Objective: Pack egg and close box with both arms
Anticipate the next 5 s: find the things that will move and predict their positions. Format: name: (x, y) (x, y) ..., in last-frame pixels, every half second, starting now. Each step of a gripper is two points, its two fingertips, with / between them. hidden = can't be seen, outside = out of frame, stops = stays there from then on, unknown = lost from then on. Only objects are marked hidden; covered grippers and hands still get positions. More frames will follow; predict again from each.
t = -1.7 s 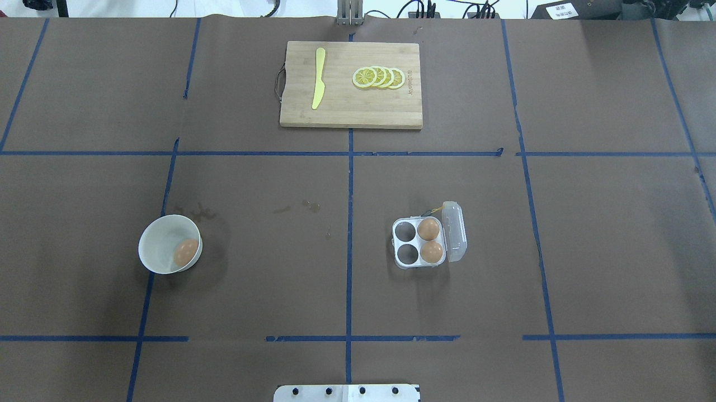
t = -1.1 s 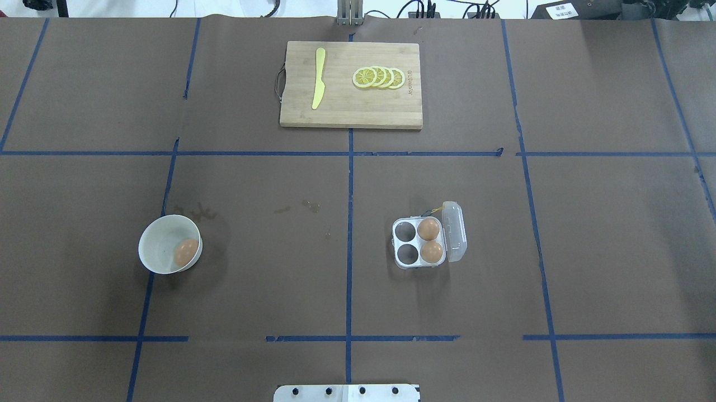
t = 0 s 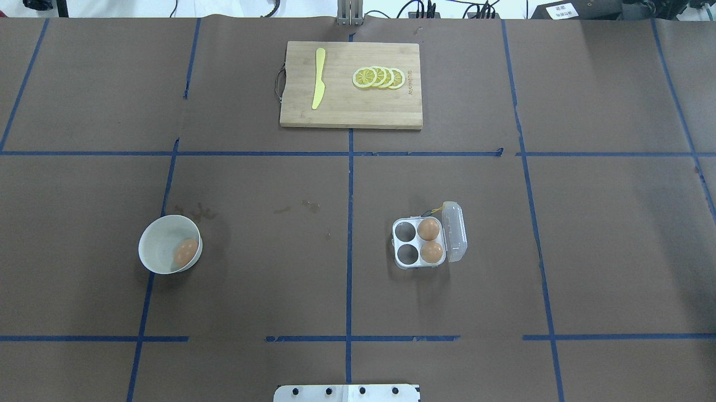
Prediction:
robot's left gripper: outside (40, 94)/(74, 111) (105, 154)/(143, 164) (140, 195)/(172, 199) (151, 218)/(183, 221) (159, 231)/(190, 235) (164, 241)/(195, 245) (162, 243)/(193, 247) (164, 246)/(194, 250) (167, 250)/(194, 254) (170, 252)/(193, 255)

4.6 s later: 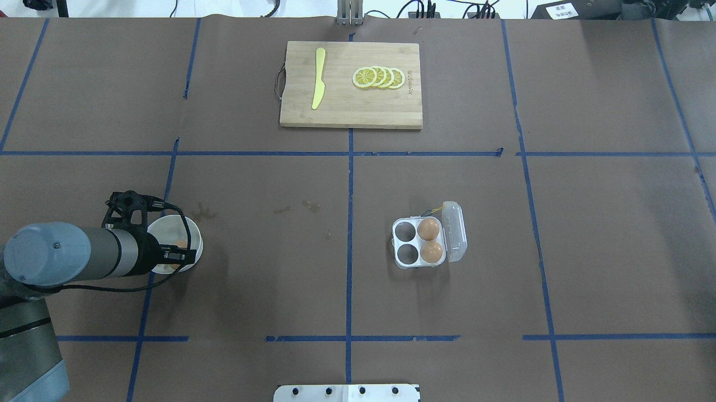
brown egg: (180, 250) (180, 249) (172, 225) (198, 205) (272, 195) (346, 186) (388, 196) (403, 215) (407, 223) (408, 232) (408, 237)
robot's left gripper: (167, 250)/(193, 254) (171, 252)/(192, 255) (162, 235)/(183, 237) (184, 196)/(205, 200) (281, 163)/(302, 167) (357, 182)/(379, 188) (381, 196)/(404, 202) (395, 215)/(417, 221) (403, 219)/(425, 228) (399, 230)/(419, 242) (400, 234)/(419, 246)

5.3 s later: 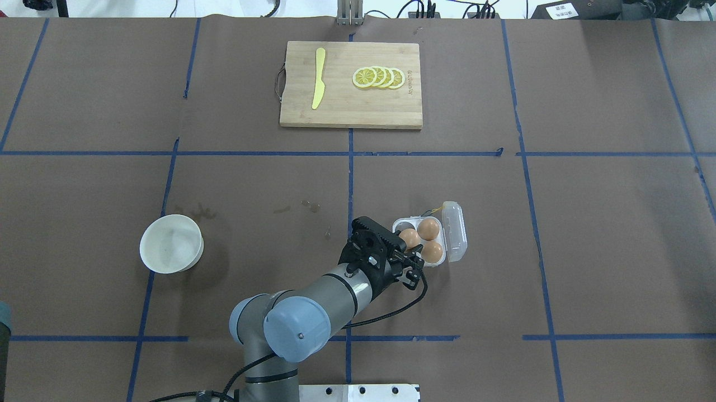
brown egg: (409, 238) (412, 238) (414, 239) (412, 244) (410, 250) stops
robot's left gripper: (400, 235)/(419, 247) (405, 235)/(424, 247) (406, 234)/(425, 247) (403, 232)/(428, 249) (403, 224)/(438, 249) (397, 196)/(435, 222) (324, 150)/(364, 173) (194, 86)/(238, 110) (20, 51)/(69, 75) outside outside
robot's right gripper: outside outside outside outside outside outside outside outside outside outside (621, 167)/(665, 173)

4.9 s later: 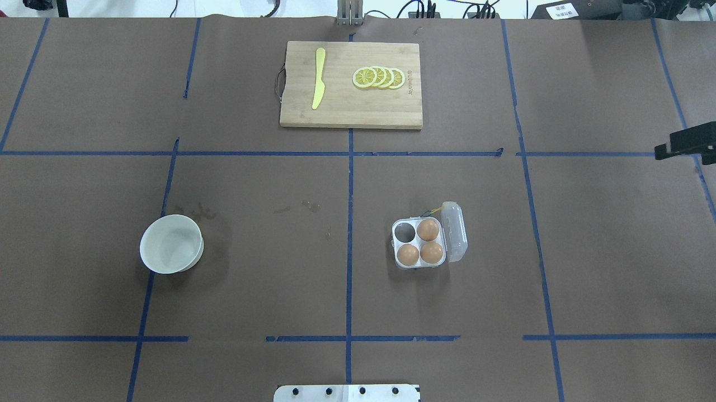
robot's right gripper: (651, 159)/(695, 165) (560, 196)/(604, 201) (504, 225)/(540, 228) (479, 240)/(514, 241) (434, 246)/(471, 248) (418, 236)/(458, 239) (438, 203)/(486, 206) (509, 162)/(558, 157) (647, 151)/(696, 139) outside outside

